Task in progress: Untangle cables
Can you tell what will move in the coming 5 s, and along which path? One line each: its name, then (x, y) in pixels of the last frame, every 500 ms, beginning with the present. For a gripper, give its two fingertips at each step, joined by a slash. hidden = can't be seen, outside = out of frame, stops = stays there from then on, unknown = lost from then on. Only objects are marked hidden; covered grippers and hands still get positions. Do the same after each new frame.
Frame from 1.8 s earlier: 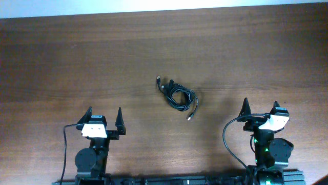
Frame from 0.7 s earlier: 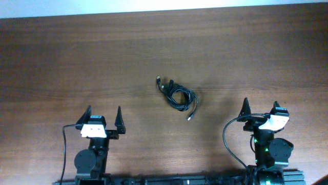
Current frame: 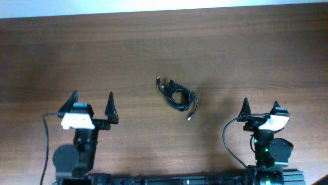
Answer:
black cable bundle: (179, 97) (179, 97) (179, 97) (179, 97) (150, 95) (151, 95) (152, 96) (152, 96) (152, 96) (150, 95) (149, 92)
robot's left gripper: (79, 91)/(111, 93) (131, 84)/(149, 88) (150, 102)/(168, 96) (163, 98)/(178, 95) (143, 92)/(144, 92) (141, 83)/(149, 88) (131, 94)/(142, 93) (134, 97)/(143, 95) (142, 90)/(143, 91) (132, 83)/(152, 93) (134, 98)/(144, 94)

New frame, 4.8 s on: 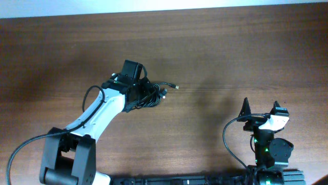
black cable bundle: (150, 95) (147, 88) (145, 82) (142, 76) (145, 75) (148, 76) (149, 77) (154, 79) (157, 82) (159, 87) (155, 80)
robot's left gripper: (134, 103)/(152, 89) (136, 103)/(142, 101) (118, 82)/(119, 81) (127, 87)/(128, 87) (140, 93)/(140, 92) (150, 96)/(150, 94) (138, 86)/(139, 85) (149, 97)/(149, 96) (138, 93)/(138, 92) (141, 84)/(142, 84) (137, 85)/(138, 84)
robot's right gripper: (246, 99)/(273, 102) (246, 99)/(273, 102) (241, 99)/(264, 101) (210, 117)/(216, 110) (153, 112)/(165, 100) (145, 114)/(145, 114) (152, 103)/(152, 103) (149, 108)/(158, 97) (145, 117)/(145, 117) (187, 96)/(188, 90) (175, 106)/(176, 99)

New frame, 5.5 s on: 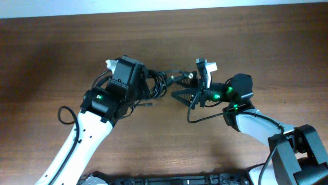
robot's left gripper: (138, 86)/(139, 85) (145, 84)/(146, 84) (135, 86)/(136, 86) (140, 90)/(141, 90) (141, 90)/(142, 90) (141, 90)/(142, 90) (140, 89)/(141, 88) (154, 91)/(155, 91) (163, 78)/(163, 78) (149, 84)/(149, 84) (146, 88)/(146, 87)
robot's right gripper: (172, 94)/(173, 81) (229, 57)/(242, 59) (163, 94)/(183, 77) (161, 87)/(186, 76) (167, 81)/(193, 71) (166, 88)/(190, 78) (158, 89)/(182, 78) (187, 82)/(211, 79) (189, 81)/(211, 82) (200, 90)/(224, 93) (173, 87)/(192, 96)

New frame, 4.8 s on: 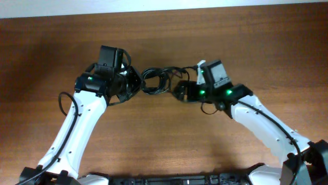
black cable bundle: (158, 80) (157, 81) (154, 83) (162, 95) (178, 106) (181, 101) (194, 86) (173, 100) (175, 105) (172, 96) (137, 88)
robot's left gripper: (143, 84)/(144, 83) (144, 91)/(144, 90) (146, 92)/(146, 91) (147, 88)/(148, 88) (164, 94)/(165, 95) (171, 88)/(173, 90) (183, 83)/(186, 82) (165, 89)/(166, 90) (169, 92)/(174, 99) (161, 89)/(170, 87) (133, 86)/(133, 85)
robot's right gripper: (176, 90)/(197, 92) (169, 81)/(176, 94) (163, 88)/(170, 96) (178, 99)/(197, 87) (172, 108)/(178, 95) (181, 95)/(181, 95) (194, 78)/(194, 78) (201, 81)/(205, 81) (178, 95)/(179, 95) (177, 84)/(177, 84) (179, 84)/(187, 81)

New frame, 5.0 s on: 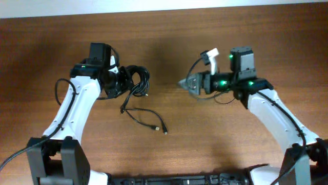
black cable bundle: (137, 88) (151, 96) (155, 96) (161, 96) (164, 90) (165, 87) (166, 84) (166, 84) (161, 91) (157, 88) (151, 87)
robot's left gripper: (133, 86)/(133, 85) (150, 92)/(151, 92) (151, 92)/(152, 92) (169, 95)/(169, 95) (160, 86)/(161, 86) (176, 80)/(177, 80) (171, 79)/(171, 79) (159, 75)/(159, 74) (144, 97)/(155, 93) (142, 87)/(154, 83) (138, 80)/(138, 80)
robot's right gripper: (179, 84)/(187, 81) (166, 84)/(179, 78) (168, 88)/(181, 84) (191, 86)/(206, 88) (184, 86)/(197, 89) (186, 81)/(187, 82) (214, 84)/(214, 84) (200, 88)/(214, 96) (189, 94)/(206, 99) (190, 92)/(208, 98) (180, 92)/(197, 99)

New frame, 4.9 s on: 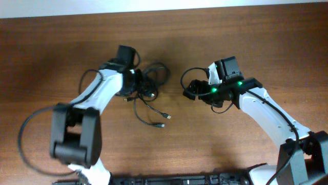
black cable bundle: (149, 87) (158, 83) (165, 81) (170, 84) (156, 84) (155, 86) (157, 87) (159, 88) (161, 89) (163, 86) (150, 77)
robot's left gripper: (141, 86)/(141, 86) (147, 75)/(147, 75) (158, 80)/(159, 80) (156, 80)/(157, 80) (144, 78)/(144, 77) (139, 88)/(139, 87) (141, 88)/(141, 87) (138, 77)/(139, 77) (155, 83)/(156, 83) (158, 78)/(158, 78) (135, 76)/(150, 70)
robot's right gripper: (185, 93)/(203, 99) (172, 76)/(182, 83) (172, 74)/(173, 74) (221, 89)/(221, 89) (184, 89)/(201, 98) (144, 114)/(162, 101) (166, 99)/(166, 99) (190, 87)/(205, 88) (171, 92)/(171, 92) (170, 96)/(170, 95) (172, 101)/(188, 97)

